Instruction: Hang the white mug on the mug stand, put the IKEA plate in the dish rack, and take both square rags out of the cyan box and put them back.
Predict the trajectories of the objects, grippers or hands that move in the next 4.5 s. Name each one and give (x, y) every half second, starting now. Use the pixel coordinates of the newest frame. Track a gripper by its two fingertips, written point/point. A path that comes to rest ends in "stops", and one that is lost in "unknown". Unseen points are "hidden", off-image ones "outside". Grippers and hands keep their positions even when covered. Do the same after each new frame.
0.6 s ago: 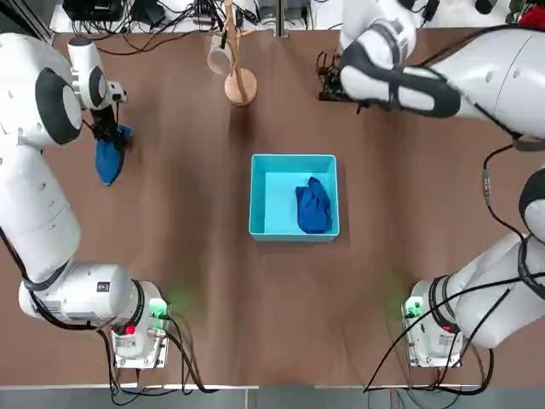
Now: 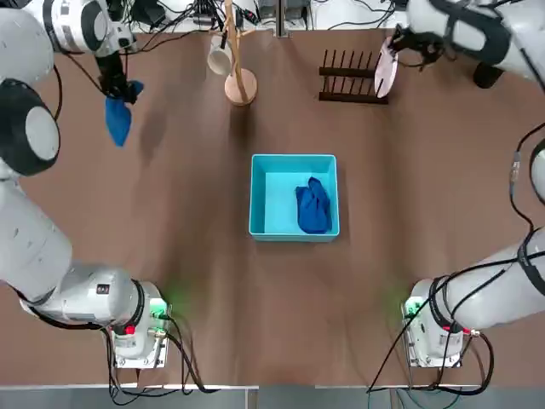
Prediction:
blue square rag: (120, 113) (163, 126) (207, 138) (252, 167) (274, 191) (282, 198) stops
left gripper: (124, 100)/(132, 101) (169, 110)/(176, 112) (213, 121)/(221, 123) (258, 152)/(265, 154) (275, 173)/(285, 175) (261, 163)/(281, 166) (224, 103)/(250, 107) (169, 49)/(199, 52) outside outside

